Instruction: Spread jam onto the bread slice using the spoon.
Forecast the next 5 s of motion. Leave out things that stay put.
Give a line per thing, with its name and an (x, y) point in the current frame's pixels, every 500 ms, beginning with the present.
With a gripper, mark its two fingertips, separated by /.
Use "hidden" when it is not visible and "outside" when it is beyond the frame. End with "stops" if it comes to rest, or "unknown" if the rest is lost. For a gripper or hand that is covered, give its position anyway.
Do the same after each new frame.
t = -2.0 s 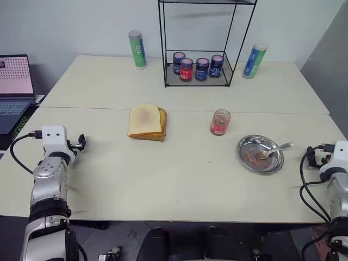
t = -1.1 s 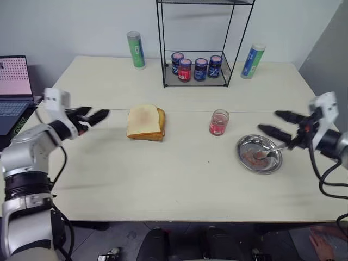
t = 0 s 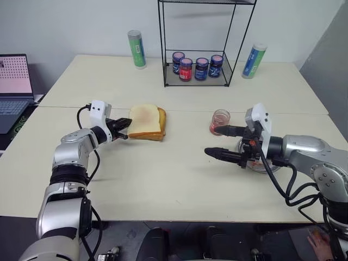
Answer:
white bread slice: (145, 120) (143, 115) (129, 121) (127, 121) (130, 121) (128, 121) (126, 118) (125, 114) (146, 111) (193, 123) (207, 152)
left gripper: (130, 121)/(132, 120) (129, 111)/(130, 111) (141, 105)/(143, 104) (116, 103)/(119, 102) (97, 132)/(117, 138) (123, 115)/(142, 126) (121, 116)/(134, 123) (120, 119)/(125, 121) (137, 115)/(139, 116) (178, 121)/(179, 124) (189, 148)/(190, 152)
right gripper: (214, 129)/(204, 150) (218, 126)/(207, 146) (232, 124)/(221, 144) (238, 129)/(227, 150) (231, 130)/(221, 151) (231, 131)/(221, 151) (233, 130)/(222, 149) (235, 129)/(224, 147) (241, 126)/(230, 146) (248, 130)/(238, 152) (247, 141)/(238, 162)

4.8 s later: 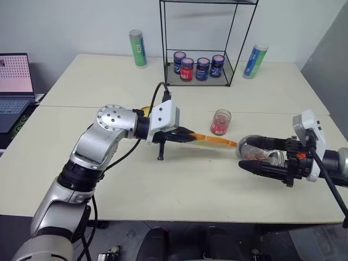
white bread slice: (212, 141) (198, 170) (201, 161) (202, 157) (202, 157) (200, 157) stops
metal spoon: (272, 151) (272, 151) (272, 151) (272, 151) (272, 151) (271, 150) (270, 150) (268, 149) (267, 149) (252, 119) (234, 104)
left gripper: (195, 134)/(196, 138) (181, 170)/(181, 173) (186, 153)/(186, 157) (187, 139)/(186, 149) (175, 126)/(177, 149) (201, 126)/(207, 154) (215, 126)/(224, 155) (215, 125)/(224, 153) (214, 125)/(223, 152) (194, 117)/(206, 139) (181, 111)/(196, 130)
right gripper: (246, 140)/(238, 163) (247, 141)/(238, 162) (247, 139)/(238, 160) (252, 141)/(244, 160) (282, 142)/(269, 152) (289, 141)/(286, 147) (280, 137)/(284, 144) (274, 135)/(277, 144) (274, 135)/(276, 142) (257, 103)/(258, 107) (235, 89)/(235, 92)

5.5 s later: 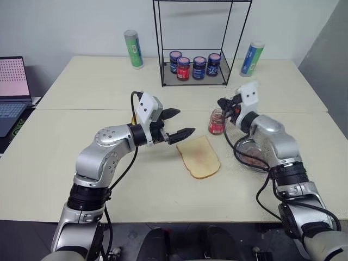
metal spoon: (222, 113) (220, 115) (221, 113) (228, 107) (235, 98) (214, 117) (204, 133) (206, 138) (211, 144) (215, 149) (212, 150)
left gripper: (181, 111)/(196, 129) (182, 112)/(197, 130) (183, 112)/(198, 130) (184, 112)/(198, 130) (181, 117)/(194, 136) (173, 133)/(183, 155) (172, 141)/(181, 163) (170, 149)/(179, 172) (168, 154)/(176, 177) (169, 152)/(176, 175) (169, 150)/(176, 174)
right gripper: (219, 100)/(219, 103) (216, 104)/(217, 107) (221, 102)/(222, 105) (232, 94)/(233, 97) (242, 83)/(243, 87) (217, 99)/(218, 102) (199, 116)/(200, 119) (205, 123)/(206, 126) (213, 129)/(214, 132) (217, 135)/(218, 137) (215, 136)/(216, 139)

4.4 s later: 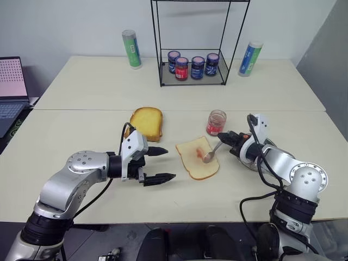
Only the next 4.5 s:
metal spoon: (216, 149) (213, 150) (210, 151) (214, 147) (249, 134) (274, 137) (274, 146) (271, 148) (269, 148) (268, 148)
left gripper: (169, 152)/(176, 175) (169, 151)/(176, 174) (169, 150)/(177, 173) (170, 148)/(178, 172) (194, 138)/(200, 165) (212, 135)/(217, 162) (216, 137)/(220, 165) (216, 138)/(220, 165) (198, 131)/(203, 157) (159, 119)/(167, 140)
right gripper: (217, 134)/(219, 137) (216, 136)/(217, 139) (214, 138)/(215, 141) (219, 132)/(220, 135) (255, 118)/(256, 121) (279, 123)/(281, 126) (279, 131)/(280, 136) (278, 130)/(280, 137) (294, 127)/(297, 134) (319, 123)/(298, 130)

